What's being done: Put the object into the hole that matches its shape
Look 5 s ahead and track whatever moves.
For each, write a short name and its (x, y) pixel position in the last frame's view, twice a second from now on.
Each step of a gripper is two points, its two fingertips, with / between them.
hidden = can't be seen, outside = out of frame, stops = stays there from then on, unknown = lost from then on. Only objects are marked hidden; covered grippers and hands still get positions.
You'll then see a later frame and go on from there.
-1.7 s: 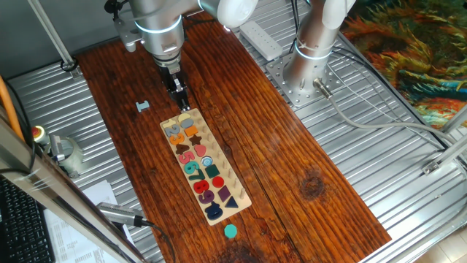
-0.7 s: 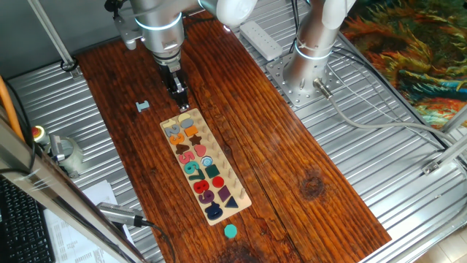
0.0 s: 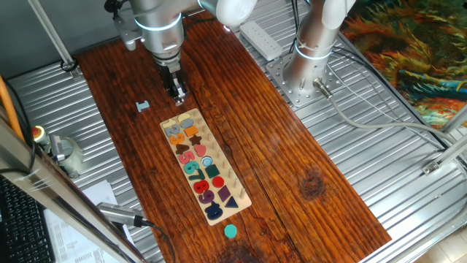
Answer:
gripper: (178, 104)/(176, 100) (178, 104)/(178, 104) (181, 115)/(181, 115) (181, 122)/(181, 122) (181, 121)/(181, 121) (185, 138)/(185, 138) (193, 161)/(193, 161) (194, 163)/(194, 163) (197, 169)/(197, 169) (211, 199)/(206, 191) (214, 206)/(208, 194)

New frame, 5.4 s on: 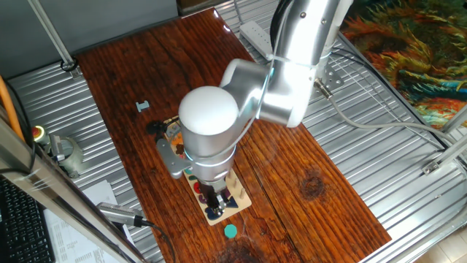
gripper: (214, 205)/(210, 199) (225, 228)/(217, 217) (233, 232)/(225, 220) (233, 233)/(226, 220) (232, 233)/(226, 221) (234, 231)/(228, 219) (233, 235)/(227, 222) stops

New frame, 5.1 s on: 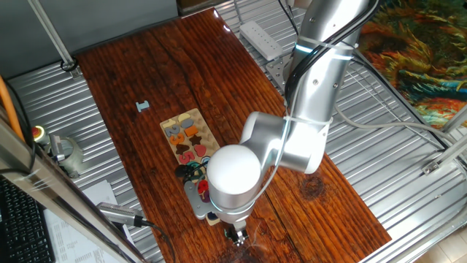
teal round puzzle piece: (231, 231) (231, 231) (231, 231) (231, 231) (232, 233) (231, 233) (227, 225) (218, 213) (207, 198) (201, 182) (201, 182)
gripper: (235, 237)/(229, 225) (235, 237)/(229, 225) (235, 237)/(229, 225) (235, 237)/(229, 226) (234, 237)/(229, 227) (234, 235)/(229, 225) (231, 228)/(226, 218) (219, 212)/(214, 202) (210, 199)/(204, 190) (203, 184)/(197, 175) (203, 184)/(197, 176)

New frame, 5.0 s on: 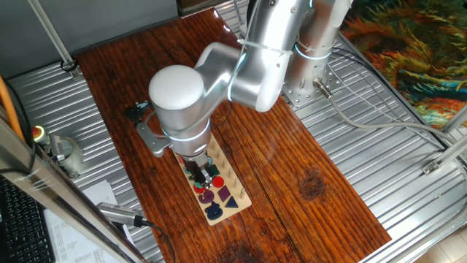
teal round puzzle piece: (201, 182) (198, 171) (197, 160) (201, 156) (204, 158) (204, 159) stops
gripper: (203, 184)/(197, 176) (202, 182)/(198, 173) (198, 157)/(195, 148) (204, 156)/(200, 149) (205, 159)/(200, 152) (206, 161)/(201, 153) stops

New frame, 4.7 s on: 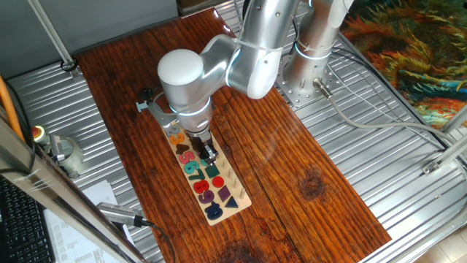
gripper: (209, 163)/(203, 156) (209, 163)/(204, 156) (210, 163)/(204, 156) (209, 163)/(204, 156) (209, 163)/(204, 156) (209, 164)/(204, 156) (209, 164)/(202, 156) (205, 163)/(198, 155) (201, 160)/(195, 152) (188, 140)/(186, 138) (194, 118)/(194, 118)

